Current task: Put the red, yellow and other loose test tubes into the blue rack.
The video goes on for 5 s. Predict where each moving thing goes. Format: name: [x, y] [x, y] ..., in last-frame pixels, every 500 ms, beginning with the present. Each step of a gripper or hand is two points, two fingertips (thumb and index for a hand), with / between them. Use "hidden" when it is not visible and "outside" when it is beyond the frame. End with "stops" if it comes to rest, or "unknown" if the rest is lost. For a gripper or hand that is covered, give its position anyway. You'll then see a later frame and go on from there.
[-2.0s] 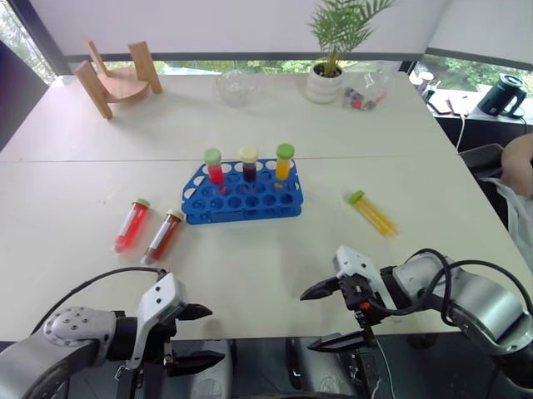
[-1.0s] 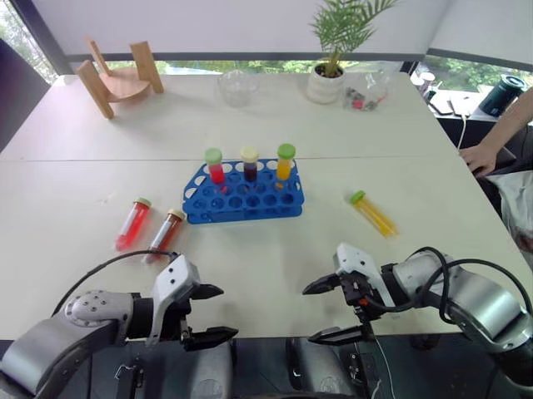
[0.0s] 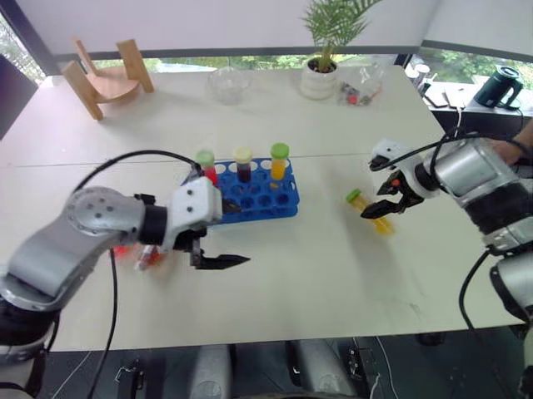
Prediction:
yellow test tube with green cap: [370, 212] [376, 205] [306, 176] [276, 170] [280, 177] [279, 183] [279, 189] [280, 189] [281, 189] [290, 189] [289, 190]
brown test tube with cream cap: [156, 241] [152, 241] [156, 239] [157, 238] [154, 239] [154, 239] [153, 228] [150, 198] [148, 169] [212, 145] [247, 174]
red test tube with green cap: [126, 230] [121, 231] [125, 229] [125, 228] [122, 229] [122, 229] [122, 229] [123, 229] [124, 228] [136, 224] [132, 225]
left gripper: [242, 209]/[251, 259] [261, 226]/[270, 273] [207, 215]/[219, 255] [183, 205]/[195, 243] [182, 205]/[193, 243] [167, 204]/[182, 238] [147, 195]/[165, 220] [150, 178]/[162, 195] [154, 161]/[159, 170] [217, 141]/[223, 145] [247, 167]/[257, 176]
right gripper: [371, 169]/[361, 215] [358, 167]/[366, 209] [303, 156]/[294, 177] [280, 159]/[265, 169] [284, 166]/[269, 176] [286, 170]/[271, 193] [288, 178]/[276, 220] [285, 196]/[276, 239] [283, 214]/[276, 258] [286, 204]/[280, 245] [292, 204]/[289, 244]
human hand: [481, 166]/[465, 156] [478, 158]/[464, 150] [471, 166]/[462, 161] [467, 173]/[459, 167] [464, 178]/[454, 170] [461, 179]/[451, 170] outside outside outside outside outside

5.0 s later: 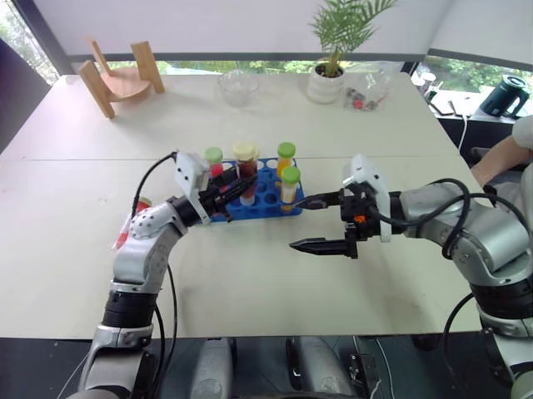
brown test tube with cream cap: [247, 174] [253, 178] [249, 187] [247, 193] [242, 193] [247, 192] [253, 192] [256, 193] [252, 192] stops
red test tube with green cap: [132, 225] [131, 225] [128, 227] [126, 228] [117, 231] [125, 227] [132, 205] [165, 140] [208, 177] [211, 179] [213, 181]
left gripper: [247, 167]/[257, 176] [252, 173]/[263, 184] [205, 151]/[227, 174] [101, 140]/[132, 169] [111, 199]/[122, 210] [126, 211]/[141, 232] [132, 199]/[144, 208] [171, 139]/[181, 144] [206, 171]/[220, 177] [209, 172]/[223, 180] [211, 177]/[225, 184]
right gripper: [292, 204]/[289, 244] [291, 202]/[286, 240] [288, 207]/[284, 246] [272, 215]/[272, 263] [247, 220]/[244, 268] [252, 219]/[248, 267] [262, 219]/[258, 264] [281, 206]/[276, 245] [279, 201]/[274, 241] [275, 200]/[269, 239] [274, 200]/[267, 239]
human hand: outside [491, 203]/[477, 197] [486, 202]/[475, 197] [483, 201]/[473, 197] [483, 195]/[474, 190] [487, 199]/[477, 195] [493, 203]/[483, 198] [493, 206]/[483, 201] [488, 204]/[479, 199] stops

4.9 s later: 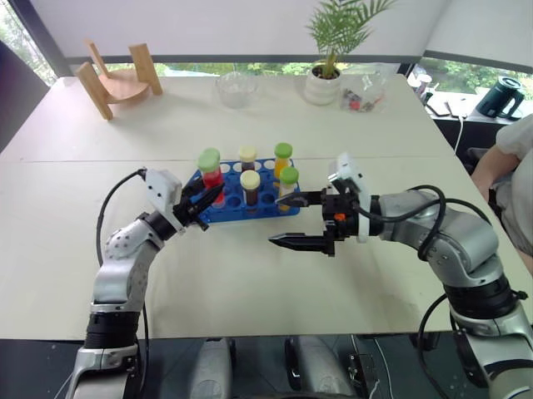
right gripper: [275, 200]/[268, 239] [271, 199]/[264, 238] [268, 198]/[261, 237] [265, 197]/[257, 235] [260, 197]/[251, 234] [253, 198]/[242, 235] [251, 199]/[240, 236] [250, 199]/[239, 235] [249, 198]/[237, 234] [247, 198]/[233, 233] [246, 199]/[232, 233]

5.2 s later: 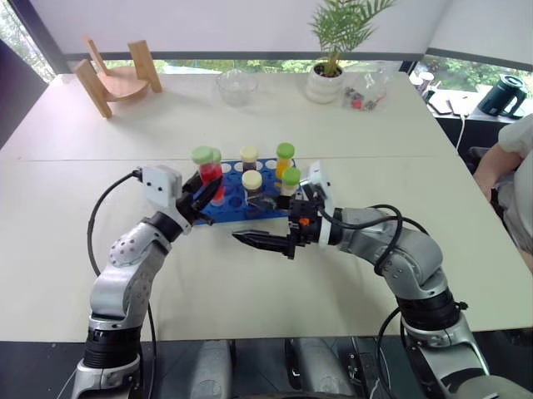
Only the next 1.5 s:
red test tube with green cap: [211, 176] [212, 184] [213, 191] [214, 196]
left gripper: [206, 170]/[223, 175] [192, 190]/[213, 202] [174, 214]/[199, 233] [159, 233]/[187, 259]
right gripper: [246, 199]/[232, 234] [258, 210]/[245, 244] [272, 223]/[262, 257] [284, 233]/[275, 267]

